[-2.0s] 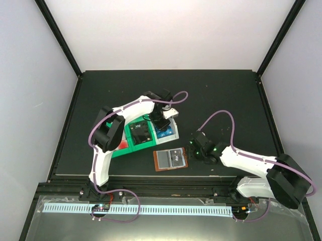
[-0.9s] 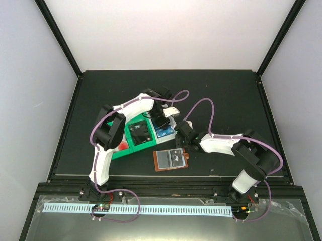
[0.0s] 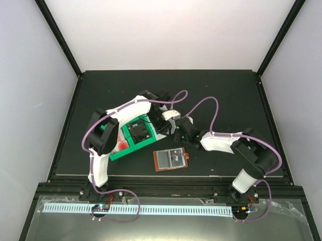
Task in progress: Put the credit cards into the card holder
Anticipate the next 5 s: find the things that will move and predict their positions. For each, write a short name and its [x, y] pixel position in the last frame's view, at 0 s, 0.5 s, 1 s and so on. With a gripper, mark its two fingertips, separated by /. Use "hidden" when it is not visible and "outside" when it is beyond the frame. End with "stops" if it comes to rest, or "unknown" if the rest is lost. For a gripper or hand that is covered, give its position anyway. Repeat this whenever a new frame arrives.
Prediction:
blue credit card: [162, 125] [160, 122] [158, 120] [158, 119] [158, 118] [156, 115] [159, 98] [162, 113] [164, 123] [170, 135] [177, 152]
left gripper: [162, 134]/[168, 131] [161, 125]/[165, 123] [159, 120]/[162, 119] [157, 119]/[160, 117] [156, 118]/[159, 116] [154, 113]/[157, 112] [156, 101]/[158, 99] [161, 113]/[161, 111] [163, 121]/[163, 119] [160, 133]/[160, 130] [155, 154]/[155, 150]
right gripper: [176, 140]/[176, 135] [178, 141]/[178, 135] [181, 143]/[181, 138] [183, 146]/[183, 140] [183, 146]/[184, 141] [184, 144]/[185, 138] [176, 128]/[176, 123] [172, 127]/[172, 124] [168, 129]/[168, 126] [172, 139]/[172, 137] [178, 155]/[178, 153]

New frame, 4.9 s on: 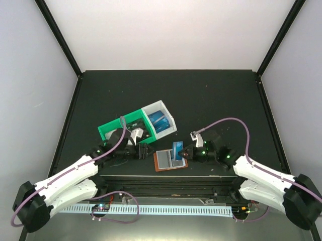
blue credit card: [178, 151] [174, 154] [172, 156] [170, 157] [168, 158] [165, 158] [164, 158] stops
left gripper: [154, 153]/[154, 149] [155, 159]/[155, 156] [155, 163]/[155, 160] [155, 163]/[155, 160] stops
right gripper: [179, 154]/[179, 152] [175, 157]/[175, 155] [172, 159]/[172, 157] [170, 160]/[170, 158] [167, 160]/[167, 158] [164, 160]/[164, 158] [163, 160]/[163, 158] [165, 159]/[165, 156] [171, 157]/[171, 153] [177, 160]/[177, 156] [174, 161]/[174, 158]

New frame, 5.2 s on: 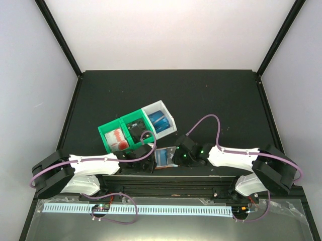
left gripper: [155, 166]/[155, 163] [155, 166]/[155, 163] [154, 165]/[154, 162] [153, 163]/[153, 160] [147, 158]/[148, 153] [152, 146]/[157, 138] [161, 140]/[166, 134] [167, 135]/[172, 131] [165, 136]/[170, 132] stops
right gripper: [172, 161]/[172, 158] [167, 159]/[167, 157] [162, 159]/[162, 157] [158, 158]/[158, 156] [164, 155]/[164, 152] [174, 151]/[174, 147] [186, 153]/[186, 148] [194, 154]/[194, 148] stops

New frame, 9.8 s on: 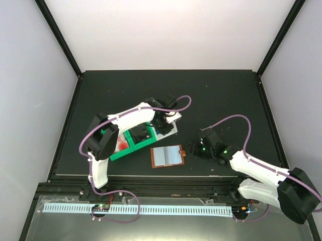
blue credit card: hidden hidden hidden hidden hidden [164, 130] [163, 127] [163, 125] [157, 117] [153, 111] [148, 110]
blue credit card: hidden hidden hidden hidden hidden hidden hidden [163, 127] [157, 120] [149, 127] [136, 169]
left gripper: [163, 134]/[169, 131] [163, 135]/[168, 132] [163, 135]/[168, 133] [163, 135]/[167, 133] [163, 134]/[166, 132] [163, 133]/[165, 132] [161, 130]/[163, 128] [159, 126]/[161, 124] [151, 119]/[152, 117] [148, 114]/[148, 112] [144, 112]/[144, 110]
right gripper: [189, 150]/[189, 144] [189, 150]/[189, 144] [189, 151]/[189, 145] [189, 151]/[189, 145] [189, 151]/[189, 145] [188, 151]/[188, 145] [182, 143]/[181, 138] [174, 133]/[173, 128] [161, 120]/[160, 115] [155, 122]/[155, 116] [155, 124]/[156, 119]

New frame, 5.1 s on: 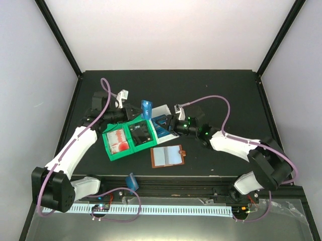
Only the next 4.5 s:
blue credit card: [146, 110] [148, 112] [154, 115] [159, 123] [169, 143] [169, 151] [168, 154] [167, 155] stops
left gripper: [142, 112]/[142, 110] [144, 114]/[144, 112] [149, 117]/[149, 115] [151, 125]/[151, 122] [154, 143]/[154, 139] [154, 152]/[154, 149] [154, 157]/[154, 154] stops
right gripper: [156, 124]/[157, 119] [158, 126]/[159, 123] [158, 122]/[158, 118] [160, 122]/[160, 120] [170, 141]/[170, 139] [169, 149]/[169, 147] [168, 152]/[168, 150] [167, 153]/[167, 151] stops

